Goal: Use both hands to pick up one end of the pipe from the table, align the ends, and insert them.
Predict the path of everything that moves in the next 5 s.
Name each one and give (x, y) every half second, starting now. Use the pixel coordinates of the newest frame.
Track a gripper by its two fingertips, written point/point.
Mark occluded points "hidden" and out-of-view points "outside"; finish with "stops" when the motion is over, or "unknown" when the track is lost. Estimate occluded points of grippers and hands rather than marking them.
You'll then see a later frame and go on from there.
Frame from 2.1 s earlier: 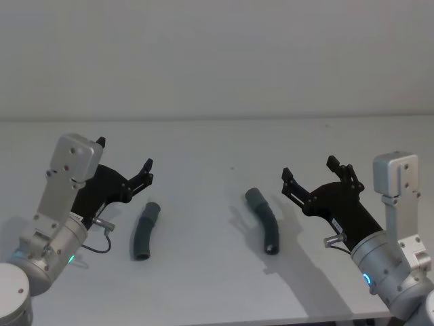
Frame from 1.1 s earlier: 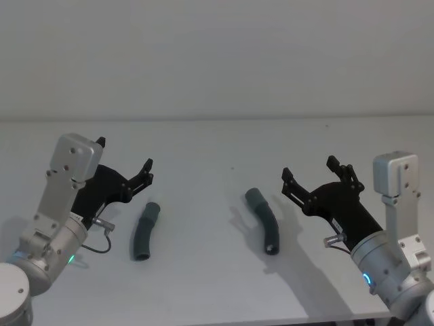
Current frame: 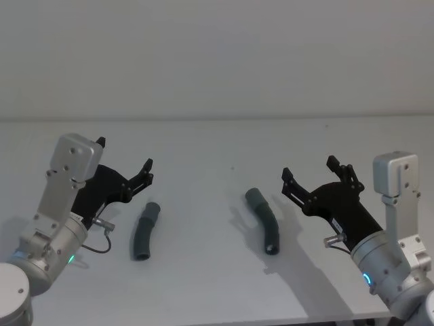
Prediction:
robot's left gripper: (105, 139)/(149, 161) (106, 144)/(150, 166) (104, 167)/(146, 190) (102, 195)/(143, 216) (109, 200)/(151, 217) (112, 195)/(154, 211) (120, 195)/(161, 212) (122, 199)/(163, 214) (125, 202)/(165, 216) (127, 204)/(167, 218) (126, 206)/(166, 220)

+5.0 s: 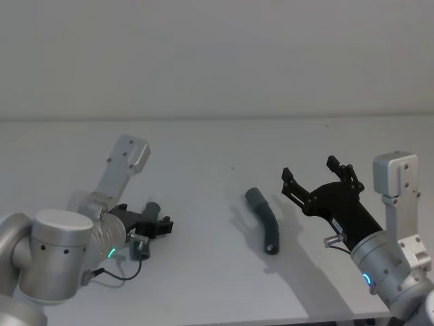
robot's left gripper: (126, 206)/(166, 220) (130, 209)/(164, 221) (132, 211)/(161, 220) (134, 212)/(158, 220) (135, 212)/(156, 219) (137, 213)/(154, 219) stops
robot's right gripper: (285, 170)/(329, 157) (285, 170)/(329, 157) (285, 170)/(329, 157) (285, 170)/(329, 157) (285, 169)/(329, 156) (266, 165)/(309, 148) (260, 177)/(303, 162) (263, 203)/(305, 188) (258, 206)/(299, 190) (252, 204)/(292, 188) (250, 217)/(288, 200)

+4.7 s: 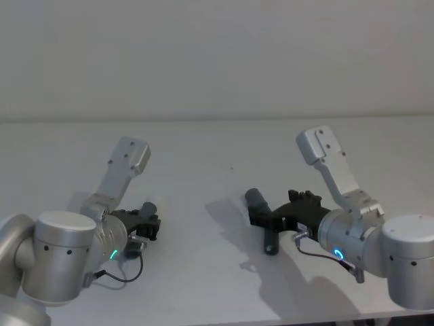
gray hose with open cuff: (267, 219) (267, 219) (267, 219) (267, 219) (267, 219) (267, 219) (271, 218) (275, 217) stops
robot's right gripper: (251, 210)/(289, 193) (250, 218)/(287, 201) (249, 222)/(284, 204) (249, 220)/(284, 201) (253, 214)/(288, 197) (254, 218)/(289, 201) (256, 217)/(283, 205) (265, 214)/(275, 209) stops

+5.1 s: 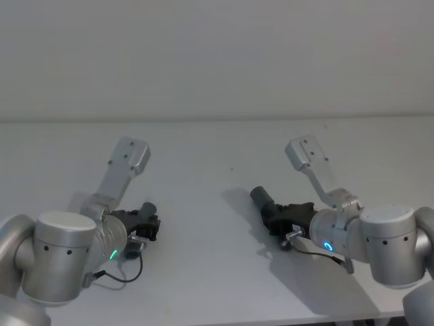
gray hose with white connector: (140, 226) (140, 217) (142, 186) (152, 171) (161, 155) (168, 150) (174, 160) (180, 171) (173, 181) (169, 187) (177, 190)
gray hose with open cuff: (275, 217) (279, 219) (285, 209) (287, 201) (290, 194) (288, 192) (280, 197) (272, 201) (269, 203) (267, 207) (268, 211)
robot's left gripper: (138, 214)/(152, 218) (138, 202)/(152, 207) (140, 172)/(154, 177) (147, 145)/(161, 151) (162, 130)/(175, 139) (172, 140)/(183, 151) (180, 149)/(189, 162) (194, 161)/(200, 176) (189, 176)/(193, 191) (182, 179)/(186, 195) (194, 182)/(196, 198)
robot's right gripper: (265, 215)/(274, 211) (270, 215)/(279, 211) (273, 202)/(282, 198) (276, 189)/(284, 183) (276, 182)/(284, 175) (274, 191)/(280, 182) (266, 199)/(272, 189) (256, 200)/(261, 189) (252, 202)/(256, 190) (252, 208)/(255, 195) (253, 212)/(255, 199)

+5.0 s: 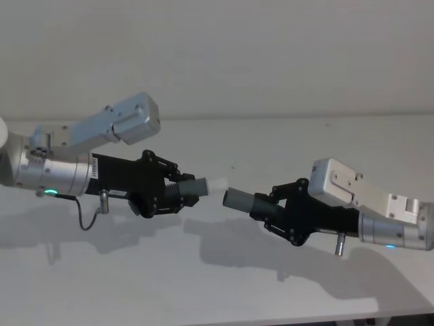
gray hose with white connector: (177, 190) (179, 198) (183, 199) (191, 202) (193, 201) (194, 198) stops
gray hose with open cuff: (268, 211) (274, 208) (281, 212) (289, 214) (296, 213) (298, 212) (298, 209) (295, 208) (292, 207) stops
robot's left gripper: (194, 182)/(196, 198) (196, 190)/(198, 207) (200, 192)/(201, 208) (209, 196)/(209, 212) (211, 196)/(211, 212) (211, 191)/(212, 207) stops
robot's right gripper: (253, 212)/(255, 199) (258, 212)/(261, 200) (265, 217)/(267, 204) (273, 219)/(275, 206) (281, 218)/(283, 205) (283, 218)/(285, 205) (282, 215)/(284, 202) (279, 214)/(281, 200) (276, 215)/(277, 201) stops

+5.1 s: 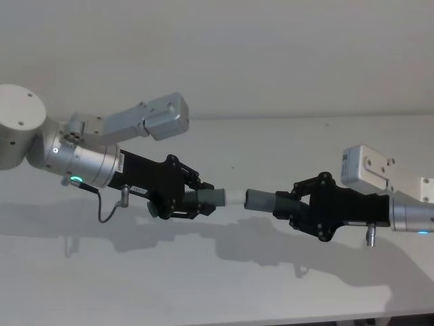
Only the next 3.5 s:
gray hose with white connector: (196, 198) (196, 198) (197, 199) (197, 201) (196, 208) (193, 211) stops
gray hose with open cuff: (291, 205) (291, 204) (290, 206) (289, 210) (287, 212) (286, 214) stops
robot's left gripper: (213, 192)/(213, 208) (212, 193)/(213, 208) (213, 193)/(214, 209) (214, 195)/(214, 210) (214, 203)/(213, 219) (212, 207)/(210, 223) stops
robot's right gripper: (275, 211)/(276, 198) (275, 210)/(277, 196) (274, 212)/(276, 199) (272, 218)/(273, 204) (271, 219)/(272, 204) (270, 220)/(270, 206) stops

